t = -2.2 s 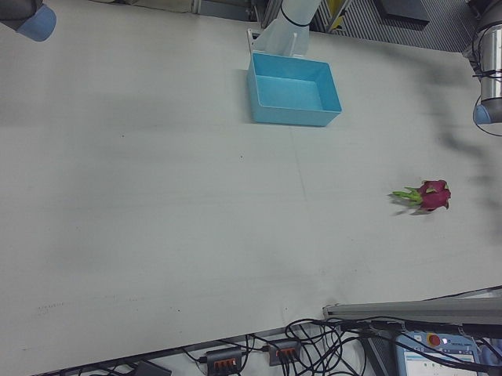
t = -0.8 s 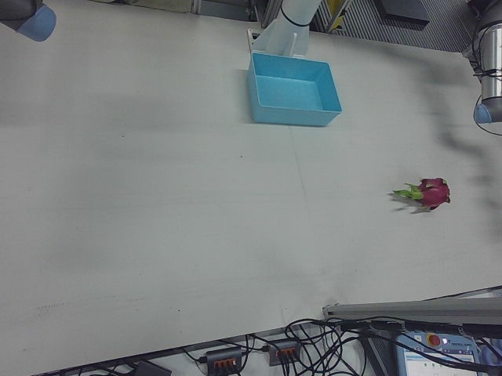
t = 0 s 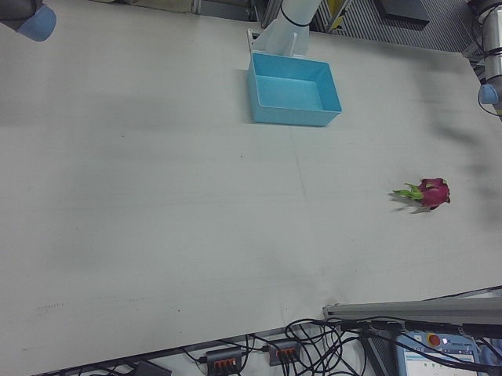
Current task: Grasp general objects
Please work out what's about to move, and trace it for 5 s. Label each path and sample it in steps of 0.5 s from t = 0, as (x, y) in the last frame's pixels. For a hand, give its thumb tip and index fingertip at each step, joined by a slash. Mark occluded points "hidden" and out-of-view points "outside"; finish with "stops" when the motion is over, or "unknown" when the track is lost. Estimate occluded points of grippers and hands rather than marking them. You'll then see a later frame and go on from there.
white five-fingered robot hand: outside (493, 150)/(500, 169) (483, 153)/(491, 173) (467, 158)/(472, 179) (454, 162)/(456, 185) (449, 165)/(445, 193) (443, 168)/(434, 200) (440, 169)/(428, 203) (439, 170)/(427, 202) (434, 170)/(424, 198) (430, 170)/(420, 194)

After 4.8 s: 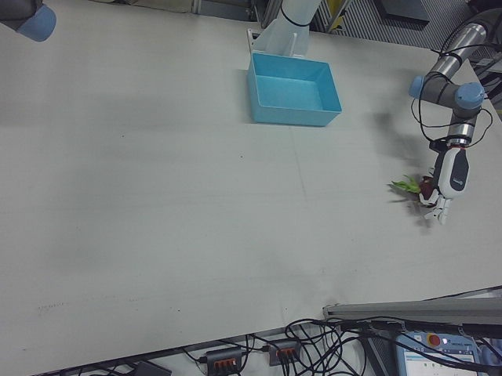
pink dragon fruit: (428, 190) (427, 188) (427, 186) (430, 185) (427, 177) (408, 153) (379, 117) (351, 81) (333, 80) (317, 88) (312, 91)
white five-fingered robot hand: (430, 170)/(420, 194) (429, 170)/(419, 195) (429, 170)/(420, 193) (430, 169)/(424, 189) (430, 161)/(424, 176) (413, 139)/(408, 147) (383, 103)/(375, 110) (353, 68)/(342, 74) (346, 57)/(339, 55) (344, 52)/(344, 40) (365, 82)/(366, 72)

